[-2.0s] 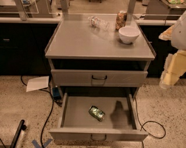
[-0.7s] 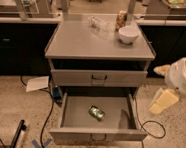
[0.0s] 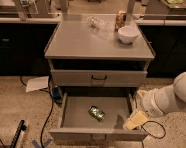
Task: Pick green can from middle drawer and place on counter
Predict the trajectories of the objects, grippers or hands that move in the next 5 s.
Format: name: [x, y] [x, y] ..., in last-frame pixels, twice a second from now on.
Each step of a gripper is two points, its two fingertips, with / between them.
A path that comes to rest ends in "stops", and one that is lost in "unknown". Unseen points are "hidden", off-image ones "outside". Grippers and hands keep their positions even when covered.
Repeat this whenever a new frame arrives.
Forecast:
robot gripper with yellow fingers: [125, 127]/[138, 92] [124, 126]/[142, 93] [122, 128]/[143, 100] [114, 128]/[132, 101] [109, 129]/[125, 103] [109, 130]/[125, 104] [108, 129]/[124, 106] [104, 129]/[118, 107] [101, 128]/[114, 108] [99, 129]/[113, 110] [98, 127]/[112, 110]

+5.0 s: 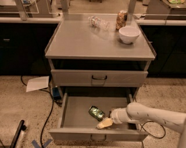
green can: [97, 113] [97, 113] [97, 113] [97, 113] [97, 113] [97, 112] [98, 110] [98, 109] [97, 108] [100, 107] [103, 106]
robot gripper with yellow fingers: [98, 127]/[112, 110] [95, 124]/[108, 107] [94, 122]/[107, 106] [94, 121]/[106, 107] [94, 119]/[105, 108] [95, 117]/[104, 108] [96, 114]/[103, 108] [97, 114]/[103, 108] [96, 114]/[103, 107] [100, 113]/[107, 105] [104, 113]/[110, 103]

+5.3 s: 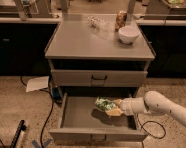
green can: [105, 105] [102, 98] [97, 84] [87, 71] [78, 62] [79, 62] [81, 59] [80, 48] [81, 39] [84, 40] [85, 40]
robot gripper with yellow fingers: [106, 112]/[112, 102] [103, 105]/[109, 94] [98, 92]/[103, 79] [90, 79]/[94, 65] [82, 70]/[86, 54] [82, 71]/[86, 55] [83, 67]/[87, 52] [84, 55]/[87, 41] [84, 46]/[87, 32] [87, 47]/[90, 34] [87, 48]/[91, 35]

